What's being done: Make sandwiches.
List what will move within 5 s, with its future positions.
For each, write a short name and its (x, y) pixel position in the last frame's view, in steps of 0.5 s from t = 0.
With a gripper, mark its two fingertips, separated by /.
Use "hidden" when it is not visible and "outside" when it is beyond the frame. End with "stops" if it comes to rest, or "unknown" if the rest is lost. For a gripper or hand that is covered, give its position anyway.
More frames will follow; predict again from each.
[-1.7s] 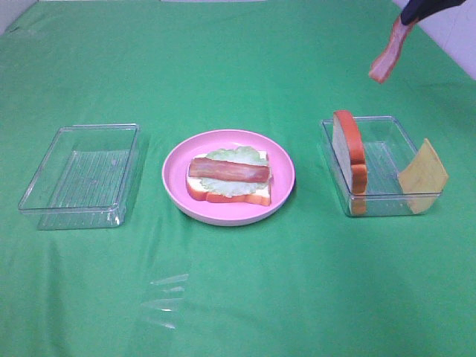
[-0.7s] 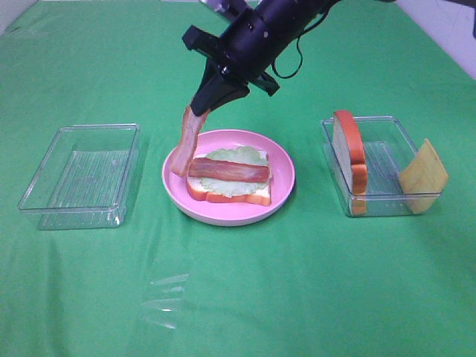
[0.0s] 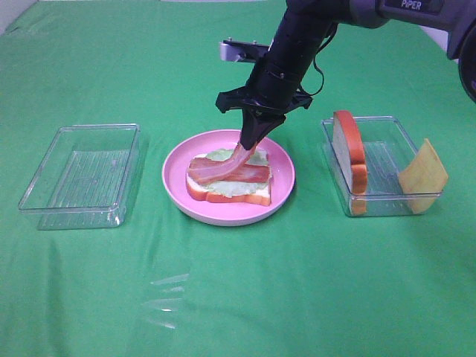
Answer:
yellow cheese slice: (422, 176) (422, 176) (422, 176) (422, 176) (422, 176) (422, 176) (422, 176) (422, 176) (423, 177) (425, 137) (378, 60)
black robot gripper: (245, 148)/(248, 149) (240, 130)/(268, 126) (244, 110)/(296, 102) (317, 28)/(382, 20) (421, 115)/(475, 114) (413, 145)/(465, 143) (409, 171)/(454, 169) (419, 172)/(448, 170) (429, 172)/(441, 169) (433, 131)/(440, 128) (387, 48)/(393, 46)

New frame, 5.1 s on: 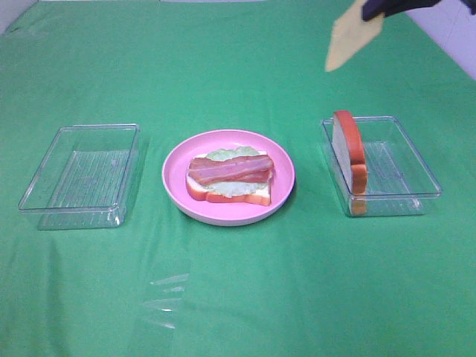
yellow cheese slice: (353, 35) (219, 92) (205, 152) (224, 162) (230, 168) stops
black robot gripper: (364, 19)/(370, 18) (224, 86)/(230, 85) (209, 146)/(214, 145) (235, 155)/(241, 153) (230, 113)/(273, 119) (258, 101)/(319, 105) (308, 111)/(375, 107) (323, 137)/(381, 132) (326, 165)/(370, 160) (337, 164)/(371, 157) (347, 163)/(372, 154)

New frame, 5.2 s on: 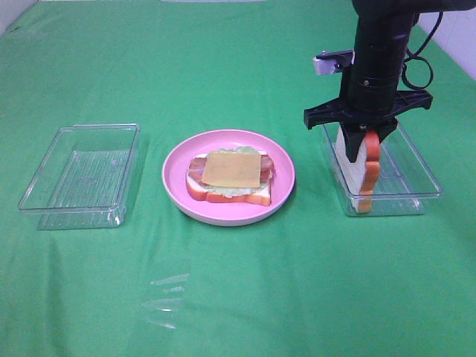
white bread slice: (358, 161) (328, 131) (284, 97) (259, 111) (238, 132) (217, 152) (219, 154) (228, 160) stops
black robot gripper: (352, 162)/(372, 153) (323, 132)/(344, 127) (282, 98)/(304, 99) (257, 110)/(278, 113) (236, 129)/(254, 134) (216, 146)/(232, 154) (217, 144)/(244, 155) (239, 132)/(286, 147) (321, 114)/(377, 121) (403, 96)/(467, 95) outside

